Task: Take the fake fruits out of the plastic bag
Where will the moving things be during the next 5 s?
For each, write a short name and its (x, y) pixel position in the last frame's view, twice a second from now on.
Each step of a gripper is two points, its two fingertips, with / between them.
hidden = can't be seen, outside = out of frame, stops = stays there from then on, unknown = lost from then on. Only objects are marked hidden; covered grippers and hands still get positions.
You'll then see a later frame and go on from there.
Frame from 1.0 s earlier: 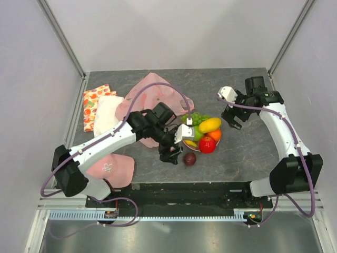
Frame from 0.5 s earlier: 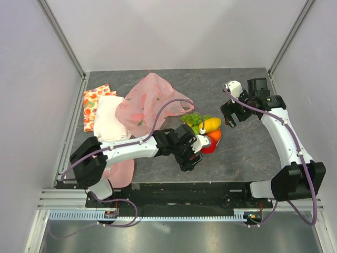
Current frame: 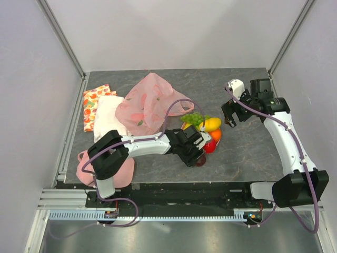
dark purple round fruit: (200, 160) (199, 160) (198, 161) (196, 154) (193, 139) (193, 138) (193, 141) (193, 143) stops
robot's left gripper: (188, 157)/(194, 165) (190, 158)/(199, 166) (194, 160)/(202, 165) (185, 166)/(191, 170) (187, 140)/(193, 145) (188, 139)/(193, 144) (188, 142)/(193, 147) (188, 142)/(194, 148) (186, 142)/(195, 150) (181, 139)/(192, 149) (143, 90)/(158, 98)
robot's right gripper: (225, 121)/(239, 110) (227, 124)/(241, 112) (227, 126)/(241, 114) (226, 124)/(240, 113) (225, 122)/(239, 111) (226, 121)/(239, 110) (225, 122)/(238, 111) (224, 121)/(238, 111) (224, 122)/(237, 112) (224, 118)/(238, 108) (227, 95)/(245, 87)

